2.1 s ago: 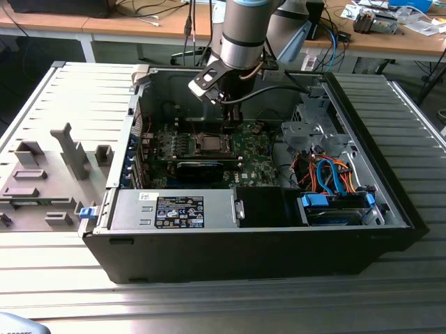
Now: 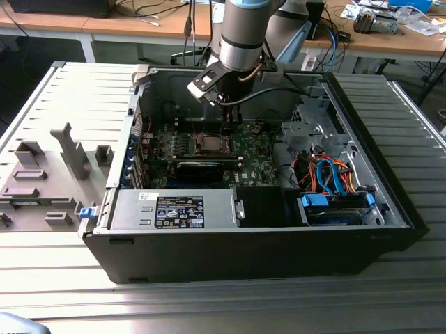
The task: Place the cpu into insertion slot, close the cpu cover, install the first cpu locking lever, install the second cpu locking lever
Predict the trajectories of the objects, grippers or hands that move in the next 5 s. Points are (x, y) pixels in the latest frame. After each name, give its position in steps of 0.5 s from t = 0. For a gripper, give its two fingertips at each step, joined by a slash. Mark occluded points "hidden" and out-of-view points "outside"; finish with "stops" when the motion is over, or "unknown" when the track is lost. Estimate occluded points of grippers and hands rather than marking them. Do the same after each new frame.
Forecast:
gripper: (226, 136)/(226, 135) (226, 136)/(226, 136) (226, 136)/(226, 136) (225, 137)/(225, 137) (225, 137)/(225, 137) (225, 138)/(225, 138) (224, 139)/(224, 138) (224, 139)/(224, 139) (224, 139)/(224, 139) (220, 140)/(220, 139) (216, 140)/(216, 140)

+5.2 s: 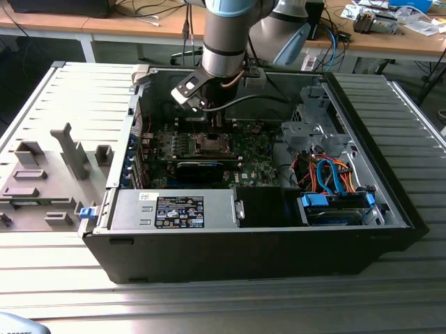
gripper: (212, 140)/(212, 140) (207, 141)/(207, 141) (205, 143)/(205, 142) (203, 144)/(203, 144) (204, 144)/(204, 144) (210, 143)/(210, 143) (211, 139)/(211, 139) stops

